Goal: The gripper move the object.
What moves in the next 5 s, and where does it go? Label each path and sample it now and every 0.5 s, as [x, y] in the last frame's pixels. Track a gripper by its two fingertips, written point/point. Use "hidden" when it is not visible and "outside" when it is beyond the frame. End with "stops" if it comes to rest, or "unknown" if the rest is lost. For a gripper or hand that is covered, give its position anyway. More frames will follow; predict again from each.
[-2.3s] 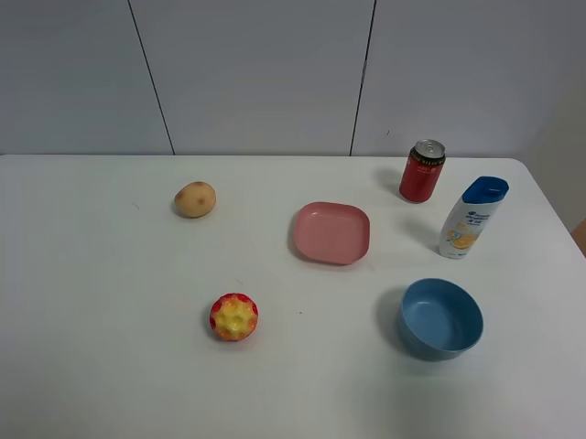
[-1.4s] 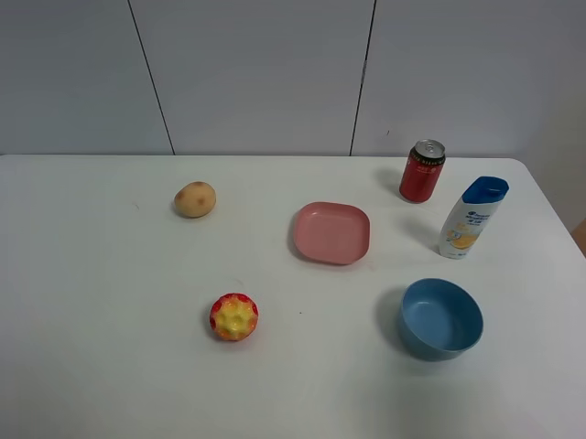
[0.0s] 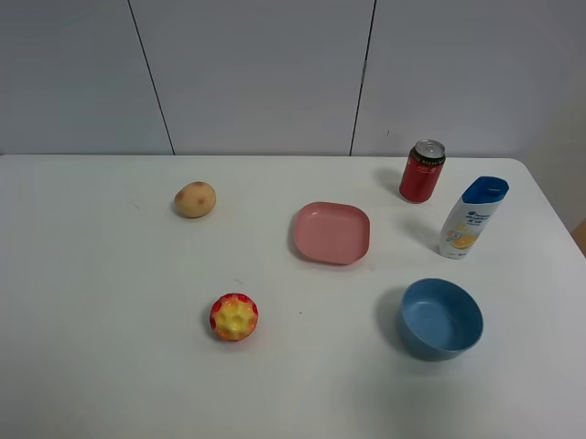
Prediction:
black robot gripper: outside outside [529, 329]/[532, 310] [488, 286]/[486, 267] [464, 251]/[460, 233] [403, 261]/[400, 246] [325, 285]/[325, 274] [248, 310]/[250, 302] [231, 327]/[235, 316] [212, 338]/[221, 305] [200, 350]/[212, 300]

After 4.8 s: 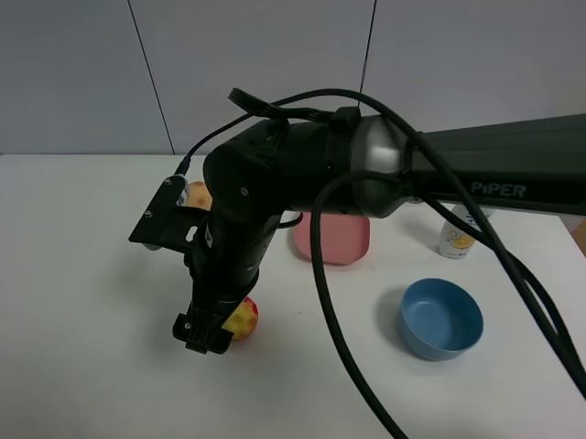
multicolored dimpled ball: [233, 316] [233, 316] [233, 316] [233, 316] [233, 316] [234, 318] [234, 319] [234, 318] [234, 318] [249, 293] [274, 251]
black robot gripper: [197, 349]/[210, 300] [207, 351]/[218, 301] [211, 353]/[223, 302] [211, 354]/[222, 303] [210, 355]/[222, 303] [210, 357]/[223, 305] [212, 360]/[224, 307] [212, 358]/[224, 309] [213, 356]/[224, 310] [228, 322]/[240, 283] [252, 268]/[266, 237]

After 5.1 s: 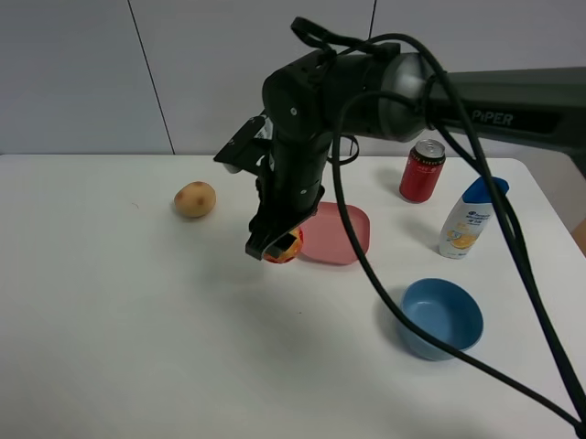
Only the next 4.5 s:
multicolored dimpled ball: [280, 241] [326, 210] [323, 210] [321, 210] [318, 210] [313, 225] stops
black robot gripper: [258, 255]/[272, 226] [310, 217]/[322, 194] [312, 215]/[321, 190] [314, 213]/[320, 188] [316, 211]/[319, 185] [391, 94]/[384, 72] outside outside [581, 346]/[584, 327] outside

